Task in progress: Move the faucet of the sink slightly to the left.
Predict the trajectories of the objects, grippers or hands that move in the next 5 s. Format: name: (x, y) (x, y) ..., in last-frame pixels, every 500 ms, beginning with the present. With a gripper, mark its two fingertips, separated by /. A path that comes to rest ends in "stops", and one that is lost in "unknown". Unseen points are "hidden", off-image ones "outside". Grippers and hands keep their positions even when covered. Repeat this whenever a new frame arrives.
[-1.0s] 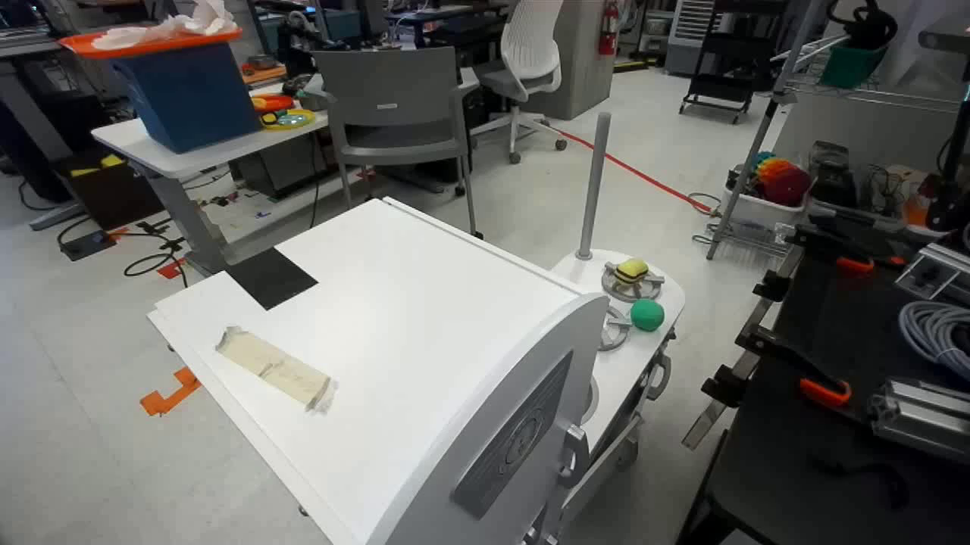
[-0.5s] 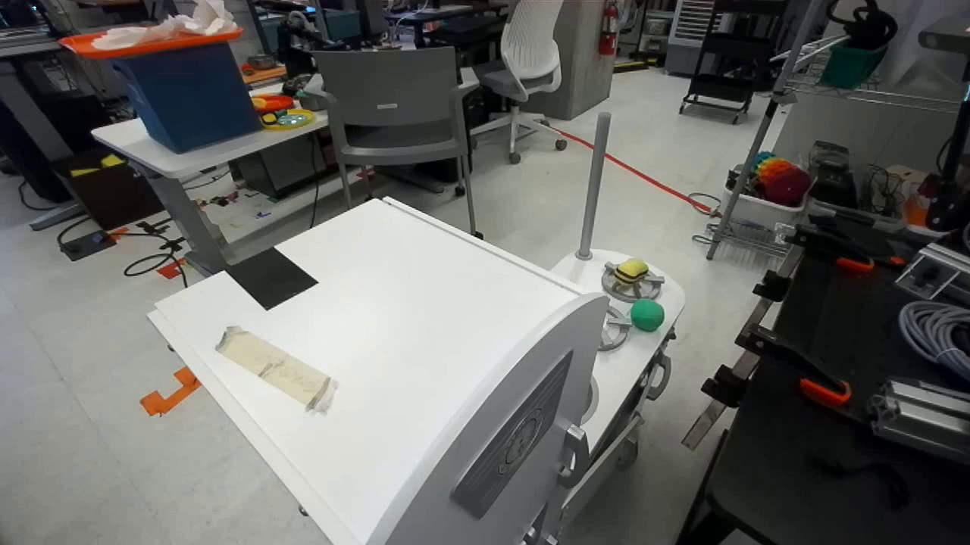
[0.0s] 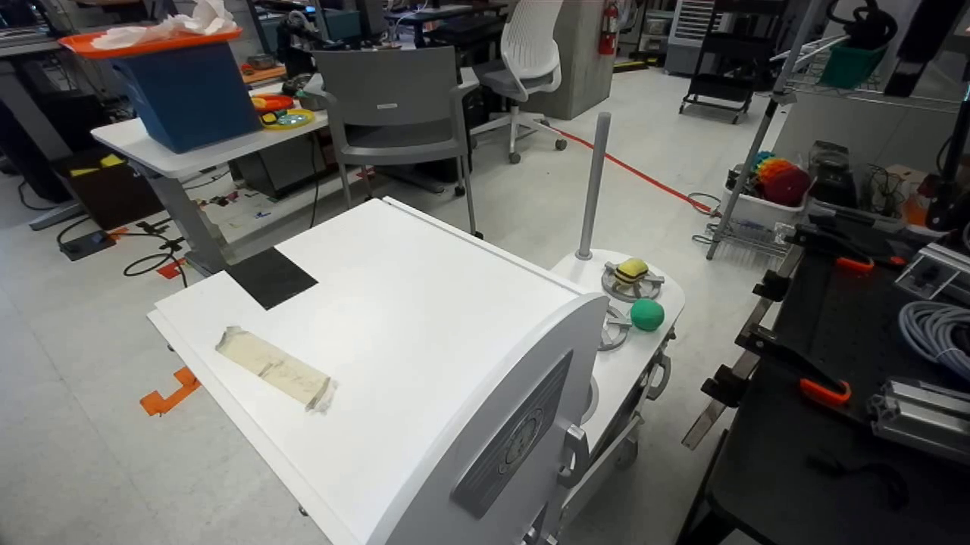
black robot gripper: (896, 95)/(940, 100) (751, 157)/(781, 167) (670, 207)/(696, 220) (606, 254)/(630, 269) (542, 301)/(564, 319) (532, 320)/(552, 337) (531, 334)/(549, 350) (541, 355)/(557, 369) (557, 372)/(572, 386) (571, 363)/(588, 377) (584, 341)/(605, 356)

